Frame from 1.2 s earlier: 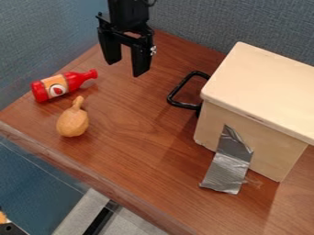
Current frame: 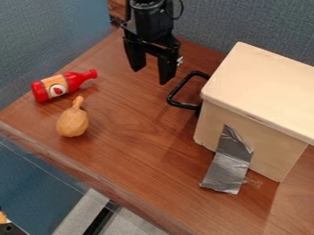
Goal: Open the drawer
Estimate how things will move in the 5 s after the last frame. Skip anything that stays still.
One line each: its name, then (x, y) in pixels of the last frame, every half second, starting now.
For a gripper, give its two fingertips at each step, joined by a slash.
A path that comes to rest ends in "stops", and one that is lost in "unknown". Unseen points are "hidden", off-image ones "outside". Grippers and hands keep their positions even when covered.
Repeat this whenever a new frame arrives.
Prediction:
wooden drawer with red front and black handle: (244, 112) (244, 112) (244, 112) (244, 112) (243, 111) (237, 108) (221, 100) (205, 92) (197, 88) (191, 85) (187, 84)
black robot gripper: (139, 70)/(165, 83) (154, 78)/(178, 90) (170, 87)/(191, 97) (177, 90)/(192, 96) (179, 88)/(185, 91) (174, 84)/(180, 87) (159, 76)/(165, 79) (144, 67)/(150, 70) (136, 64)/(142, 67) (130, 62)/(137, 65) (126, 61)/(132, 63)

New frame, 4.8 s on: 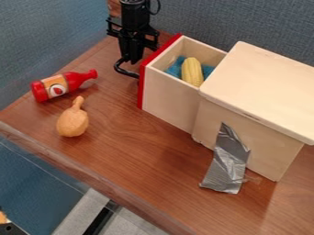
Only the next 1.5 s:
black robot gripper: (127, 61)/(133, 63) (125, 60)/(131, 63) (117, 56)/(132, 62) (112, 45)/(137, 53)

